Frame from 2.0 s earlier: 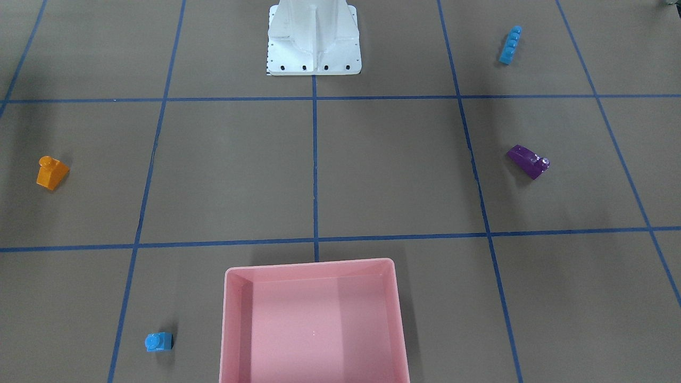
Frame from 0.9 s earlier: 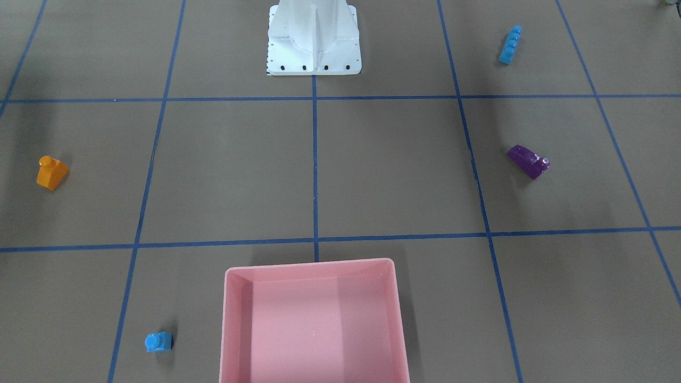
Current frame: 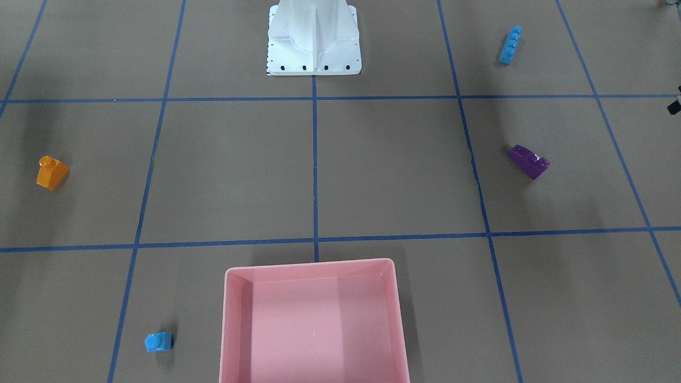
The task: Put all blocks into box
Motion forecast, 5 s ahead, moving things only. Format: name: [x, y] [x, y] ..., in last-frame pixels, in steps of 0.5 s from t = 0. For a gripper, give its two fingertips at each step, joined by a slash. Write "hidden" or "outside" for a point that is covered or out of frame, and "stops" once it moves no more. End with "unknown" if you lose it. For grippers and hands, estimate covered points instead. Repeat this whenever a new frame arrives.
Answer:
orange block: [51, 172] [51, 172] [51, 172] [55, 174] [78, 182] [102, 191] [151, 226] [203, 271] [253, 309] [298, 317] [318, 310]
purple block: [529, 162] [529, 162] [529, 162] [529, 162] [529, 162] [529, 162] [529, 162] [529, 162] [529, 163] [524, 164] [503, 162]
robot's left gripper: outside/[671, 113] outside/[670, 114] outside/[670, 114] outside/[669, 114] [673, 131]/[643, 128] [622, 144]/[591, 143] [563, 143]/[534, 148] [537, 146]/[509, 154] [535, 153]/[511, 161] [521, 160]/[511, 164] [498, 156]/[487, 159]
robot's right gripper: outside [55, 171]/[16, 169] [59, 176]/[22, 170] [74, 181]/[39, 172] [79, 178]/[65, 174] [111, 189]/[98, 186] [155, 221]/[141, 217] [222, 273]/[205, 267] [268, 315]/[250, 307] [310, 316]/[294, 308] [325, 308]/[292, 294]

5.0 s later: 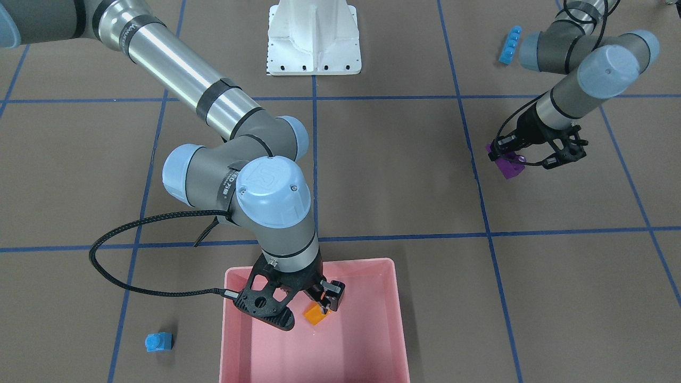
orange block: [317, 310] [330, 315] stops
purple block: [507, 160] [439, 200] [415, 241] [398, 282] [380, 323] [376, 334] stops
small blue block: [159, 342] [159, 342] [159, 342] [159, 342] [159, 342] hidden hidden hidden [278, 323] [291, 331] [303, 338]
robot's left gripper: [500, 155]/[489, 159] [433, 185]/[420, 190] [384, 263]/[369, 271] [379, 310]/[363, 318] [382, 303]/[340, 324] [374, 282]/[331, 300] [405, 245]/[367, 257] [454, 189]/[420, 192] [495, 141]/[461, 138] [522, 101]/[488, 96] [524, 65]/[493, 57]
robot's right gripper: [324, 308]/[293, 295] [271, 311]/[230, 295] [201, 337]/[159, 322] [176, 348]/[133, 334] [175, 350]/[133, 337] [180, 348]/[141, 337] [160, 356]/[143, 351] [210, 349]/[193, 342] [299, 330]/[283, 322] [328, 323]/[295, 309] [324, 329]/[278, 311]

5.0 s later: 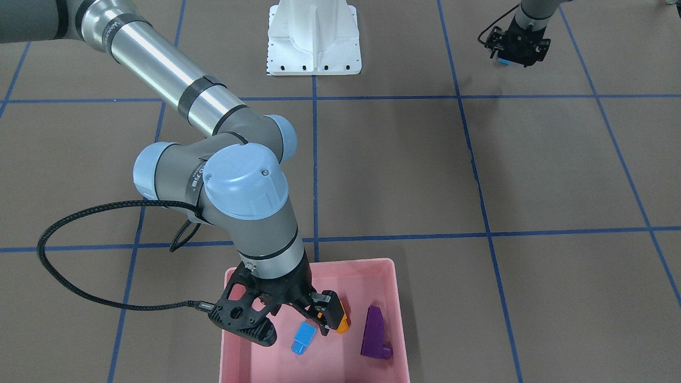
long blue block: [511, 45] [511, 45] [511, 45] [511, 45] [510, 45] [484, 66] [457, 88] [428, 117] [385, 185] [361, 242] [357, 285]
robot's left gripper: [524, 67]/[493, 58] [526, 45]/[497, 36] [521, 43]/[493, 34] [521, 44]/[495, 36] [520, 45]/[499, 39] [508, 43]/[497, 41] [476, 63]/[465, 60] [433, 107]/[421, 105] [399, 163]/[384, 162] [352, 252]/[335, 253] [356, 317]/[338, 319]
robot's right gripper: [326, 329]/[279, 311] [291, 323]/[245, 306] [276, 324]/[231, 307] [273, 323]/[228, 306] [272, 323]/[227, 306] [247, 324]/[203, 306] [102, 290]/[61, 279] outside outside outside outside

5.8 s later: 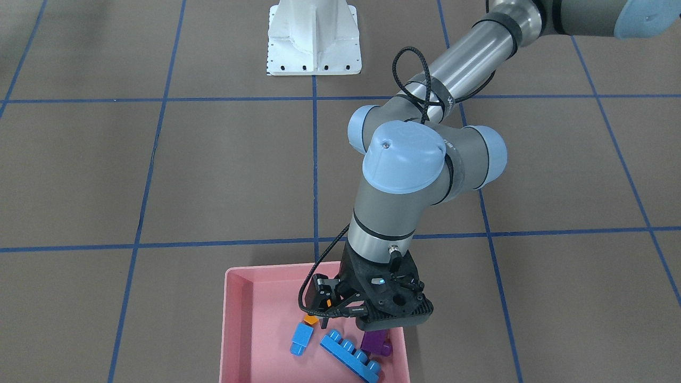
green block: hidden hidden hidden hidden hidden hidden hidden hidden [45, 242] [177, 290] [268, 318]
robot's left gripper: [377, 317]/[324, 324] [435, 264]/[384, 262] [536, 206]/[487, 197] [594, 183]/[545, 173] [616, 173]/[567, 163] [638, 160]/[591, 150] [664, 142]/[620, 131] outside/[666, 125] outside stops
robot's right gripper: outside outside outside outside outside outside outside outside [63, 245]/[45, 245] [212, 296]/[191, 296] [296, 316]/[274, 314]

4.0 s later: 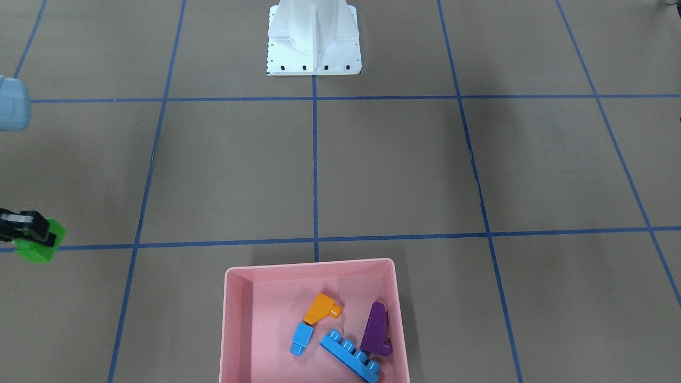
green block: [39, 240] [172, 288] [268, 318] [278, 305] [282, 299] stops
robot's right gripper: [57, 243]/[38, 243] [207, 294]/[186, 294] [294, 316]/[273, 315] [291, 302]/[243, 299] [114, 269]/[71, 267] outside outside outside outside outside outside

